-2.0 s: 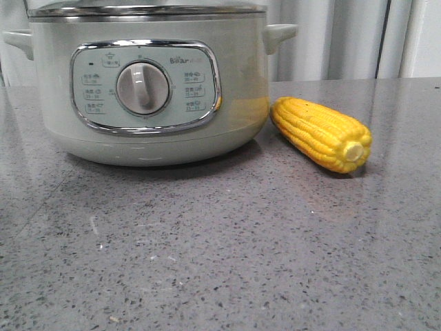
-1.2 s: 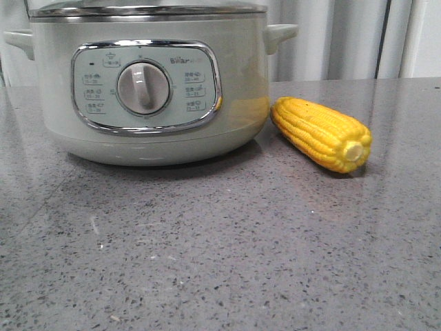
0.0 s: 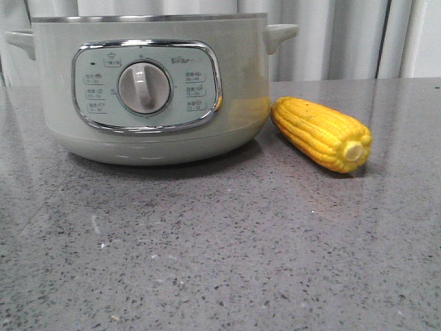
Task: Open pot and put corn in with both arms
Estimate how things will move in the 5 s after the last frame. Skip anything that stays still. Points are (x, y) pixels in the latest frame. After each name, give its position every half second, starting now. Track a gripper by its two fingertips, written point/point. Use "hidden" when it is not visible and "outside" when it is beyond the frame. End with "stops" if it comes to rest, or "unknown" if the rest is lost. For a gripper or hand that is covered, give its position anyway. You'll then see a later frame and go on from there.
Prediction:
yellow corn cob: (322, 134) (322, 134) (322, 134) (322, 134) (322, 134) (322, 134) (324, 134) (328, 134) (333, 134) (365, 76) (404, 3)
right gripper: outside outside outside outside (361, 90)/(412, 94) (353, 92)/(403, 97) (338, 99)/(386, 102) (338, 116)/(382, 115) (338, 134)/(377, 128) outside outside

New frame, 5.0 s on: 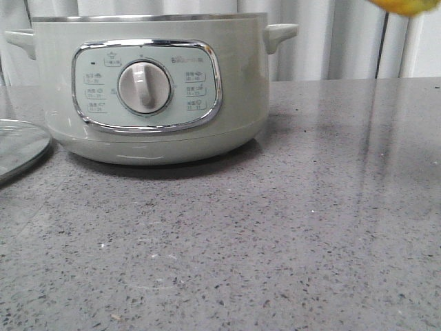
yellow corn cob: (404, 3) (290, 6) (176, 9) hidden hidden hidden hidden hidden hidden hidden hidden

